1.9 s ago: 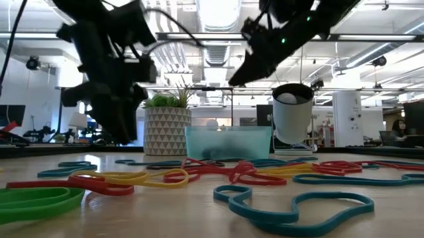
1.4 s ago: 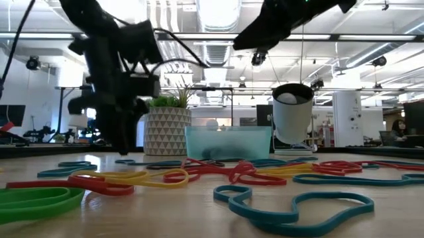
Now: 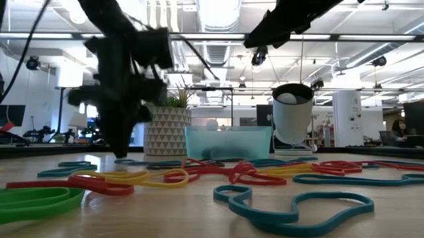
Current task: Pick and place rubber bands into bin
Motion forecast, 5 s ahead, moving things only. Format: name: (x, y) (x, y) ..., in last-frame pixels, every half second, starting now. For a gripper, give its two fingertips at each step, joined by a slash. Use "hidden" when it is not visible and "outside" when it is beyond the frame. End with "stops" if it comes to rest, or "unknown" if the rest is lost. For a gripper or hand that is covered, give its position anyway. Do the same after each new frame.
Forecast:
teal rubber band: (148, 163) (148, 163) (148, 163) (149, 163) (149, 163) (149, 163) (149, 163) (149, 163) (144, 164) (139, 167) (137, 161)
robot's left gripper: (123, 153)/(123, 153) (131, 127)/(131, 127) (130, 155)/(121, 157) (121, 163)/(111, 166) (131, 172)/(122, 173) (123, 191)/(108, 195) (121, 192)/(107, 197) (111, 198)/(106, 200) (109, 201)/(109, 201) (114, 189)/(114, 189) (138, 164)/(138, 164)
robot's right gripper: (250, 40)/(245, 46) (249, 42)/(245, 47) (251, 44)/(247, 50) (253, 47)/(249, 52) (258, 57)/(253, 62) (261, 64)/(257, 68) stops

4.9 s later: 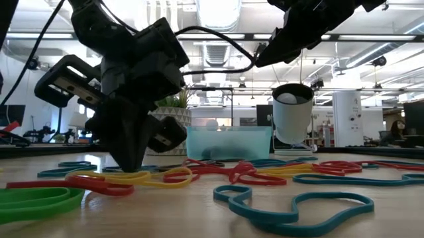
teal rubber band: (132, 169) (156, 128) (193, 101) (216, 98) (219, 131) (220, 151) stops
robot's left gripper: (133, 170)/(133, 170) (165, 108)/(165, 108) (198, 74)/(198, 74) (214, 84)/(214, 84) (213, 105)/(213, 105) (212, 103)/(213, 107) (194, 83)/(193, 85) (164, 61)/(159, 60) (144, 58)/(137, 55) (130, 68)/(122, 64) (123, 72)/(113, 67)
robot's right gripper: (260, 61)/(256, 66) (262, 62)/(258, 67) (262, 63)/(258, 68) (262, 63)/(258, 68) (262, 64)/(258, 68) (263, 64)/(259, 68) (305, 120)/(297, 117) (302, 132)/(294, 129) (303, 165)/(295, 161) (307, 169)/(300, 166) (310, 173)/(309, 173)

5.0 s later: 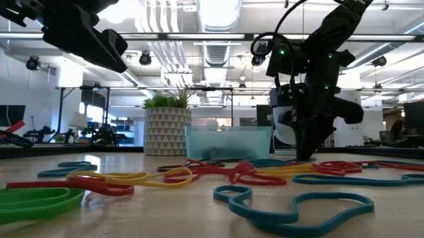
teal rubber band: (297, 161) (308, 148) (278, 104) (246, 95) (223, 117) (223, 119) (225, 147) stops
teal rubber band: (69, 169) (69, 169) (69, 169) (69, 169) (69, 169) (69, 169) (69, 169) (69, 169) (69, 169) (72, 169) (81, 169)
robot's left gripper: (124, 70)/(115, 65) (115, 81)/(106, 78) (114, 83)/(105, 80) (115, 83)/(105, 79) (115, 82)/(106, 79) (114, 84)/(105, 80) (101, 98)/(90, 97) (71, 145)/(57, 149) (64, 163)/(49, 168) (89, 167)/(76, 167) (99, 164)/(87, 164)
robot's right gripper: (310, 173)/(309, 173) (305, 140)/(305, 140) (278, 92)/(278, 92) (245, 81)/(245, 81) (228, 108)/(228, 108) (225, 112)/(225, 112) (225, 115)/(226, 114) (216, 101)/(218, 102) (222, 75)/(220, 77) (238, 68)/(233, 71) (245, 70)/(239, 75)

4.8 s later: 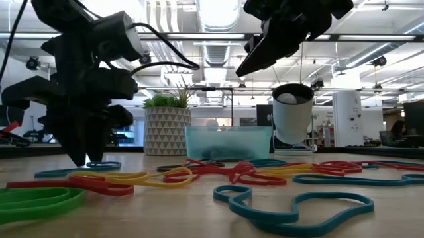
teal rubber band: (79, 169) (85, 169) (90, 170) (96, 171) (132, 147) (186, 116) (200, 102) (204, 114) (208, 130) (212, 146) (213, 149)
robot's left gripper: (95, 165)/(83, 165) (109, 161)/(99, 160) (118, 195)/(110, 196) (135, 173)/(135, 173) (164, 118)/(164, 118) (191, 76)/(191, 76) (201, 61)/(201, 61) (212, 93)/(212, 93) (220, 103)/(221, 105) (197, 89)/(198, 90) (177, 79)/(177, 80)
robot's right gripper: (244, 70)/(238, 74) (245, 71)/(240, 75) (250, 77)/(244, 81) (253, 81)/(247, 85) (253, 81)/(247, 85) (252, 80)/(247, 84) (251, 79)/(246, 83) (254, 84)/(249, 88) (263, 93)/(258, 97) (324, 139)/(317, 139) (319, 150)/(313, 149)

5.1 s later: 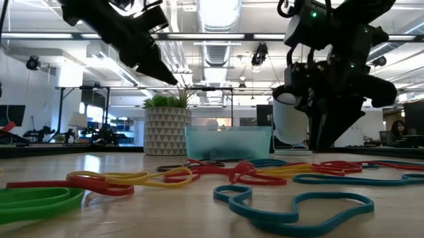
red rubber band: (339, 167) (339, 167) (333, 164) (308, 150) (284, 139) (259, 125) (233, 111) (235, 145) stops
robot's left gripper: (175, 82)/(175, 82) (170, 91)/(169, 92) (170, 90)/(169, 91) (183, 72)/(184, 72) (183, 73)/(184, 73) (174, 93)/(174, 93) (172, 107)/(171, 106) (169, 105)/(167, 104) (141, 116)/(135, 113) (53, 153)/(45, 151) (1, 159)/outside
robot's right gripper: (319, 152)/(313, 151) (329, 173)/(322, 171) (320, 166)/(320, 166) (288, 136)/(288, 136) (262, 109)/(262, 109) (238, 69)/(238, 69) (237, 80)/(237, 80) (235, 102)/(235, 102) (237, 107)/(238, 106) (239, 104)/(237, 105) (240, 99)/(238, 100)

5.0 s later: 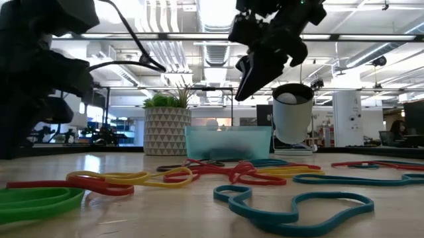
yellow rubber band: (1, 170) (1, 170) (1, 170) hidden hidden (37, 145) (141, 98) (200, 84) (218, 107) (226, 123) (227, 126)
robot's left gripper: (1, 159)/outside outside outside outside outside (41, 137)/(41, 137) (150, 67)/(150, 67) (201, 50)/(201, 50) (220, 73)/(220, 73) (228, 108)/(228, 108) (229, 106)/(229, 106)
robot's right gripper: (240, 99)/(238, 100) (247, 89)/(243, 90) (249, 85)/(245, 86) (247, 84)/(244, 85) (247, 84)/(244, 85) (246, 54)/(243, 57) outside outside (325, 58)/(324, 58) (326, 58)/(324, 58) (328, 64)/(326, 63)

